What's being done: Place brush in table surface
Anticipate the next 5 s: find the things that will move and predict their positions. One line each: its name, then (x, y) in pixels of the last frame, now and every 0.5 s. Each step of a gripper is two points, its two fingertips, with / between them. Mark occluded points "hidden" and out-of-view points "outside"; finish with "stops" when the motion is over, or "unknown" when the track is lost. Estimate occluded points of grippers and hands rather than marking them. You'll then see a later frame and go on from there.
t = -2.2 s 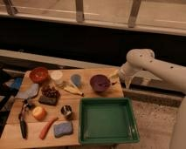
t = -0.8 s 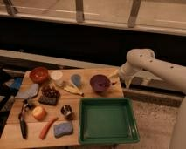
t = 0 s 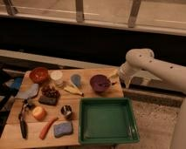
robot's right gripper: (110, 78)/(128, 87) (95, 78)/(113, 83) (71, 87)/(90, 86) (60, 92)/(80, 89) (64, 94)/(84, 90) (54, 93)/(73, 88) (35, 95)/(55, 88) (35, 95)/(54, 88) (25, 102)/(45, 93) (15, 109)/(36, 98) (14, 112)/(34, 101)

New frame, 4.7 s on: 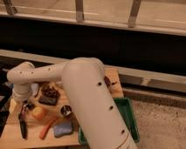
black-handled dish brush: (24, 118) (24, 118) (24, 118) (24, 118) (24, 118) (24, 118) (24, 118) (20, 119) (20, 116) (21, 111) (24, 107)
robot's right gripper: (14, 112)/(35, 100) (14, 112)/(34, 101) (11, 114)/(31, 102) (10, 120)/(31, 107) (11, 124)/(32, 112) (9, 122)/(30, 110) (8, 121)/(30, 110) (13, 121)/(26, 114) (19, 117)/(21, 117) (19, 110)/(20, 110) (19, 101)/(20, 101)

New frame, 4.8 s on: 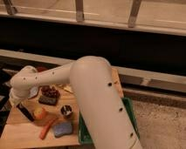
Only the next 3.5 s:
black-handled dish brush: (22, 107) (29, 107) (36, 106) (46, 107) (58, 109) (61, 111) (58, 110) (57, 111)
blue sponge: (63, 129) (63, 129) (63, 129) (64, 130) (65, 132) (67, 135) stops
small metal cup: (67, 112) (67, 112) (67, 112) (67, 112) (67, 112) (70, 111) stops
robot's right gripper: (18, 104)/(19, 104) (22, 101)/(23, 100) (30, 102)/(31, 102) (44, 102)/(45, 101) (56, 104)/(57, 104) (60, 106)/(63, 106) (50, 104)/(63, 104) (45, 105)/(65, 104)

